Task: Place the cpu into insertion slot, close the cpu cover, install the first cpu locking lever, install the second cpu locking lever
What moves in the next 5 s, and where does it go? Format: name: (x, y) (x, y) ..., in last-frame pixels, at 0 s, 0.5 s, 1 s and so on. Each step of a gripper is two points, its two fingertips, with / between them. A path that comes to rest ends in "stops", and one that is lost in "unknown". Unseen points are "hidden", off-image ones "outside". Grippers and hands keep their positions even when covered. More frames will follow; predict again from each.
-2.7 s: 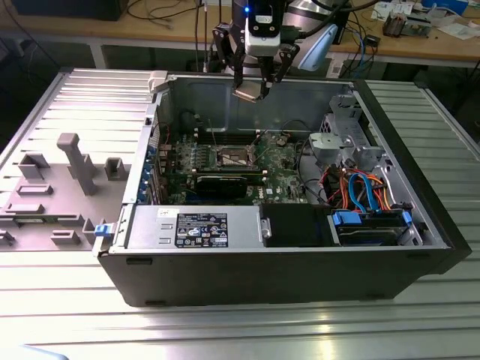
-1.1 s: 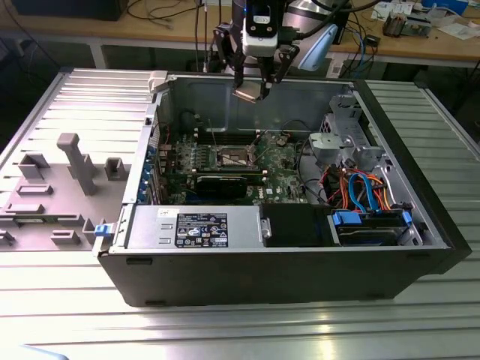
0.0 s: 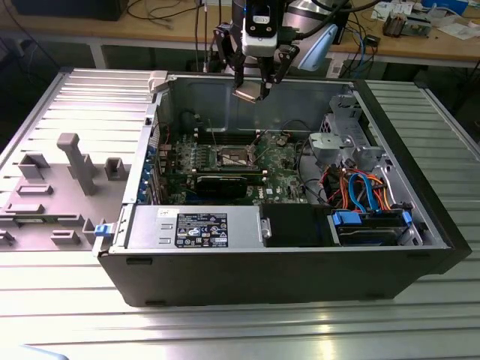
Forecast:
gripper: (262, 105)/(240, 95) (262, 105)/(240, 96) (262, 107)/(241, 96) (262, 109)/(242, 98) (261, 109)/(242, 98) (261, 110)/(242, 98) (261, 110)/(242, 98) (261, 111)/(243, 99) (261, 113)/(244, 100) stops

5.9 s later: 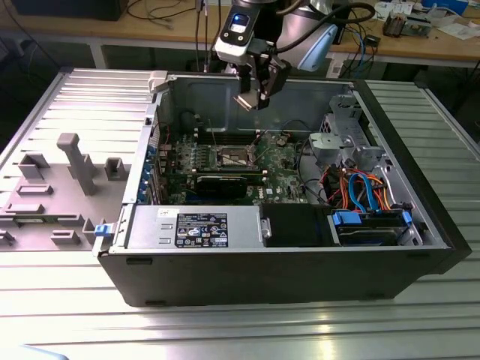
gripper: (261, 115)/(245, 102) (260, 117)/(246, 103) (260, 118)/(247, 104) (259, 120)/(247, 105) (259, 122)/(248, 107) (258, 123)/(248, 109) stops

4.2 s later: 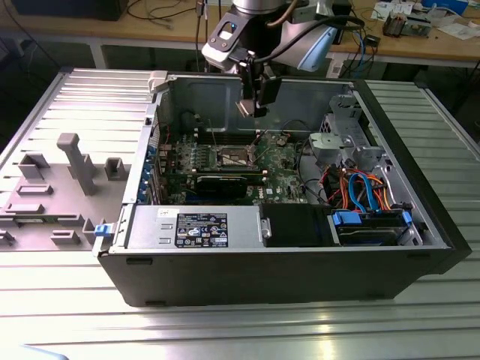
square silver CPU: (251, 107) (251, 108) (252, 109) (252, 110) (251, 112) (250, 114) (250, 116) stops
gripper: (258, 124)/(249, 109) (258, 125)/(250, 109) (257, 125)/(251, 110) (256, 126)/(252, 111) (253, 129)/(249, 113) (252, 132)/(249, 117) (251, 134)/(249, 118) stops

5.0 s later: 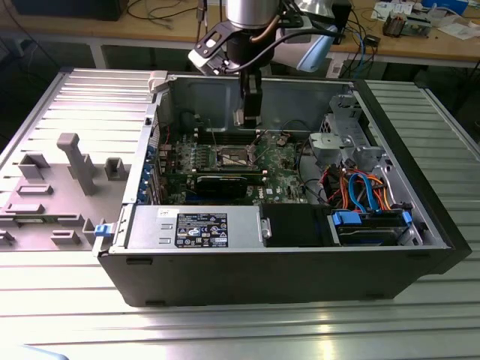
square silver CPU: (247, 118) (247, 119) (247, 121) (246, 122) (246, 124) (245, 125) (245, 126) (244, 129) (243, 131) (242, 134) (241, 136)
gripper: (249, 135)/(247, 120) (248, 136)/(246, 121) (247, 139)/(245, 124) (246, 141)/(245, 126) (246, 142)/(244, 127) (246, 142)/(244, 127) (246, 143)/(244, 128) (244, 146)/(243, 131) (242, 149)/(241, 133) (241, 150)/(240, 135) (240, 153)/(239, 138)

